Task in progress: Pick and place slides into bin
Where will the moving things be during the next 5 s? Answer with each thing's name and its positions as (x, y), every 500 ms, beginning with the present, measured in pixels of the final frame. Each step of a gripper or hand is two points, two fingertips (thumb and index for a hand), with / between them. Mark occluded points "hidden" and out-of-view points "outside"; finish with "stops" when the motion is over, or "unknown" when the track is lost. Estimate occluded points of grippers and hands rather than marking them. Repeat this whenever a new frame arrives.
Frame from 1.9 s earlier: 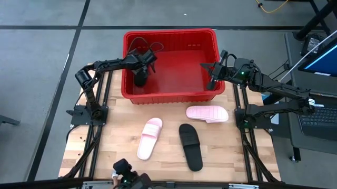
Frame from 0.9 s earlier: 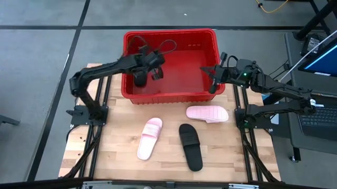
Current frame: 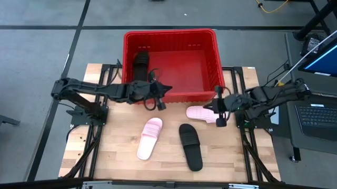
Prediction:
black slide sandal: (191, 147) (191, 147) (191, 147) (191, 147) (191, 147) (191, 147) (191, 147) (191, 147) (189, 147) (187, 147) (182, 139)
robot's left gripper: (172, 87)/(172, 87) (163, 97)/(163, 97) (161, 103)/(161, 104) (160, 112)/(160, 112) (160, 114)/(160, 114) (160, 113)/(160, 113) (160, 113)/(160, 113) (160, 113)/(160, 113) (160, 113)/(160, 113) (160, 113)/(160, 113) (160, 116)/(159, 119)
robot's right gripper: (203, 109)/(203, 109) (199, 129)/(199, 129) (199, 146)/(199, 146) (201, 145)/(202, 145) (202, 149)/(202, 148) (199, 147)/(199, 147) (198, 146)/(201, 142) (197, 144)/(200, 140) (196, 144)/(198, 141) (193, 140)/(193, 140) (188, 124)/(189, 124)

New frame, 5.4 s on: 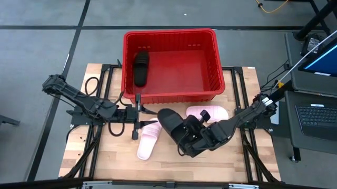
black slide sandal: (177, 132) (174, 114) (172, 101) (170, 99) (168, 97) (166, 95) (164, 91) (162, 82) (163, 74) (164, 69) (163, 66)
robot's left gripper: (158, 114)/(158, 120) (162, 112)/(162, 119) (166, 101)/(167, 107) (166, 94)/(168, 99) (166, 89)/(167, 93) (163, 83)/(165, 87) (162, 82)/(163, 83) (157, 73)/(157, 73) (161, 65)/(161, 65) (161, 57)/(161, 57) (161, 56)/(161, 56)
robot's right gripper: (184, 122)/(184, 121) (181, 101)/(181, 101) (180, 91)/(180, 90) (179, 89)/(179, 88) (175, 90)/(175, 89) (173, 91)/(174, 91) (172, 94)/(172, 93) (175, 95)/(176, 93) (195, 85)/(195, 84) (201, 74)/(201, 74) (200, 72)/(200, 72)

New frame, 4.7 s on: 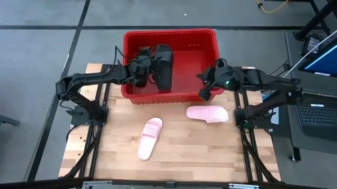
black slide sandal: (164, 67) (162, 66) (160, 65) (159, 64) stops
operator's hand: outside outside (128, 182)/(131, 177) (128, 177)/(131, 171) (127, 172)/(131, 165) (127, 167)/(131, 161) stops
robot's left gripper: (161, 57)/(162, 57) (159, 55)/(159, 56) (161, 54)/(161, 55) (161, 54)/(161, 54) (160, 58)/(160, 58) (157, 57)/(157, 57) (155, 58)/(155, 58) stops
robot's right gripper: (196, 76)/(196, 76) (200, 71)/(200, 71) (198, 65)/(198, 65) stops

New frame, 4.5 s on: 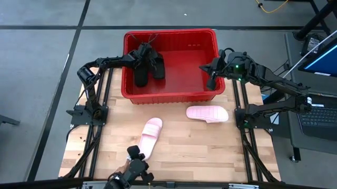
black slide sandal: (158, 62) (158, 62) (158, 63) (157, 64) (156, 64) (156, 67) (156, 69) (156, 62) (156, 66) stops
robot's left gripper: (155, 56)/(155, 58) (154, 55)/(155, 58) (155, 56)/(156, 59) (153, 57)/(155, 59) (153, 57)/(154, 59) (153, 61)/(154, 63) (154, 63)/(155, 65) (154, 56)/(155, 59) (153, 56)/(155, 60) (151, 58)/(154, 63) (153, 59)/(155, 63)
robot's right gripper: (199, 67)/(199, 67) (199, 68)/(199, 68) (199, 68)/(199, 68) (198, 71)/(198, 71) (198, 71)/(198, 71) (197, 73)/(197, 73) stops

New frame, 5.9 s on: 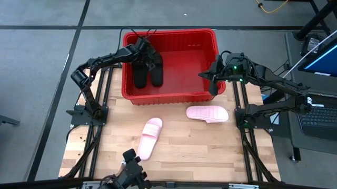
operator's hand: (121, 171)/(124, 164) (115, 185)/(117, 180) outside outside outside outside outside outside outside outside outside
robot's left gripper: (152, 55)/(154, 60) (153, 48)/(156, 54) (148, 59)/(151, 66) (150, 87)/(150, 88) (145, 107)/(145, 107) (138, 125)/(138, 125) (140, 122)/(141, 127) (142, 128)/(142, 134) (144, 130)/(144, 137) (145, 126)/(145, 132) (147, 130)/(147, 131)
robot's right gripper: (198, 75)/(198, 75) (197, 75)/(197, 75) (194, 82)/(194, 81) (193, 91)/(193, 91) (186, 113)/(186, 113) (178, 127)/(178, 126) (172, 128)/(172, 128) (172, 127)/(172, 127) (171, 125)/(171, 124) stops

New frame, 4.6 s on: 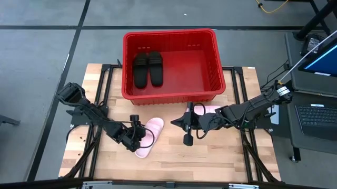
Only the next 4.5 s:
pink slide sandal: (149, 138) (148, 138) (146, 139) (154, 120) (157, 104) (157, 100) (157, 100) (159, 98) (162, 97) (165, 97)
robot's left gripper: (145, 126)/(145, 132) (147, 130)/(147, 130) (148, 128)/(148, 129) (153, 109)/(153, 109) (154, 91)/(154, 91) (155, 88)/(155, 88) (155, 88)/(155, 88) (156, 87)/(156, 88) (157, 88)/(157, 88) (158, 90)/(158, 90)
robot's right gripper: (171, 124)/(171, 123) (171, 124)/(171, 123) (171, 126)/(171, 126) (171, 125)/(171, 125) (166, 116)/(166, 115) (158, 111)/(160, 104) (160, 101)/(162, 94) (158, 102)/(161, 95) (161, 96)/(163, 90) (165, 92)/(167, 86)

